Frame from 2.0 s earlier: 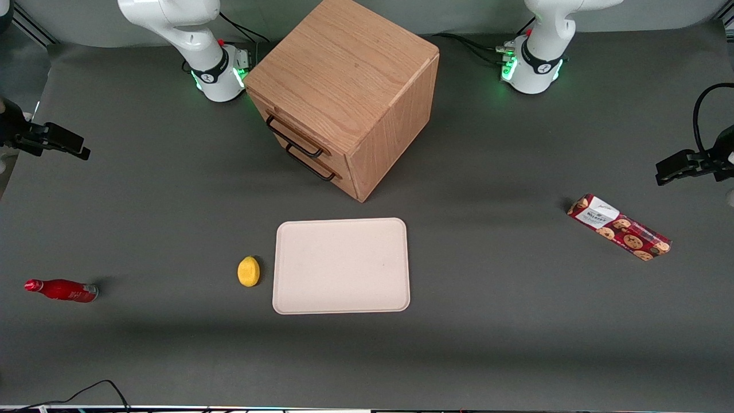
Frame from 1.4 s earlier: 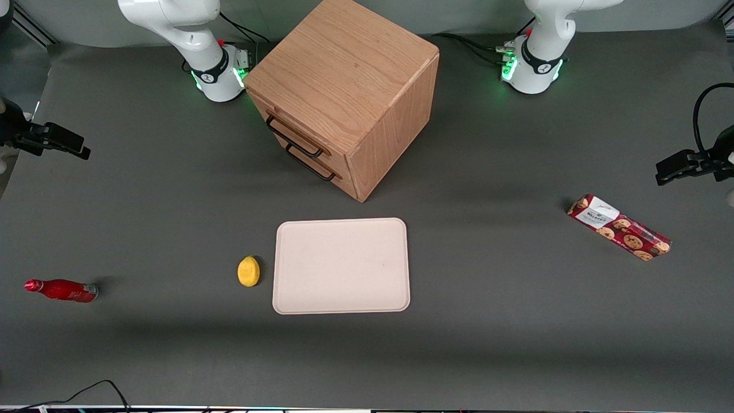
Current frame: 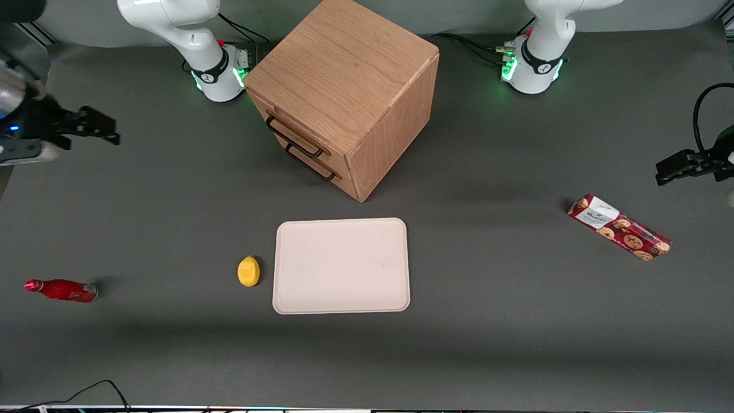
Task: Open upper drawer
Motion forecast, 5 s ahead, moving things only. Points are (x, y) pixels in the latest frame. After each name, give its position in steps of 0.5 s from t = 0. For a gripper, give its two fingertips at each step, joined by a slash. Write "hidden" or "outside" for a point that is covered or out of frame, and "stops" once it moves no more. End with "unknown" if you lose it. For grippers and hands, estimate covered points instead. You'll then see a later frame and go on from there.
wooden upper drawer with black handle: (331, 102) (331, 102) (331, 102) (331, 102) (331, 102) (331, 102) (331, 102) (331, 102) (330, 103) (327, 107) (318, 117)
gripper: (71, 146)/(116, 142) (138, 130)/(179, 115) (189, 117)/(227, 95) (222, 120)/(257, 95) (246, 141)/(275, 114) (258, 158)/(285, 132) (266, 158)/(291, 134) (270, 155)/(294, 131) (271, 159)/(295, 136) (268, 166)/(291, 142) (255, 179)/(277, 154)

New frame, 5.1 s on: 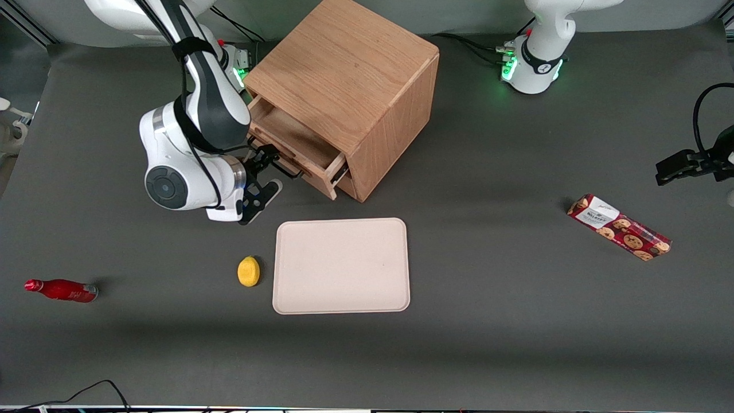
wooden upper drawer with black handle: (315, 119) (306, 130) (296, 141) (287, 153) (281, 159) (274, 167) stops
gripper: (254, 181)/(276, 157) (244, 197)/(265, 173) (232, 210)/(254, 185) (224, 219)/(246, 194) (217, 225)/(240, 200) (206, 234)/(229, 209) (204, 237)/(226, 211) (193, 229)/(219, 202) (137, 177)/(178, 164) (80, 157)/(122, 153) (59, 148)/(101, 147)

